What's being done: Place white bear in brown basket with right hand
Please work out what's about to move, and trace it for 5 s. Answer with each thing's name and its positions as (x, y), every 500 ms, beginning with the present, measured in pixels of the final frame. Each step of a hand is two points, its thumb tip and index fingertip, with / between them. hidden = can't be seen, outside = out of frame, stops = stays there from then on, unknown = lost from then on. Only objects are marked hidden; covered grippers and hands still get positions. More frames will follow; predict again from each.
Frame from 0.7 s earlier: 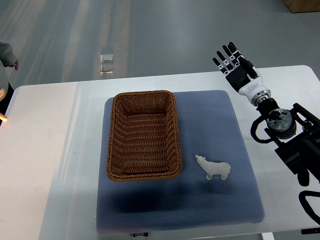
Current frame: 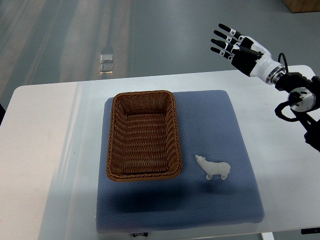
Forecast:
white toy bear: (214, 167) (214, 167) (214, 167) (214, 167) (214, 167) (214, 167) (214, 167) (214, 167) (214, 166) (218, 156) (226, 98)
black and white robot hand: (213, 41)/(220, 25) (236, 63)/(226, 39) (254, 93)/(228, 64) (243, 146)/(217, 120) (228, 168)/(205, 141) (221, 176)/(201, 149) (217, 179)/(200, 152) (214, 179)/(200, 156) (213, 174)/(205, 156) (217, 163)/(210, 145) (225, 106)/(218, 86)

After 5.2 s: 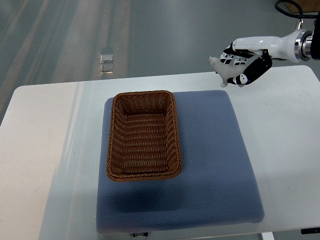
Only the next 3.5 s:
white toy bear: (229, 73) (188, 91) (147, 110) (132, 120) (135, 125) (138, 130) stops
black and white robot hand: (229, 80)/(221, 59) (187, 99)/(180, 80) (146, 118)/(140, 100) (134, 118)/(127, 97) (141, 106)/(134, 79) (148, 94)/(140, 62) (184, 45)/(197, 33) (236, 23)/(234, 30)

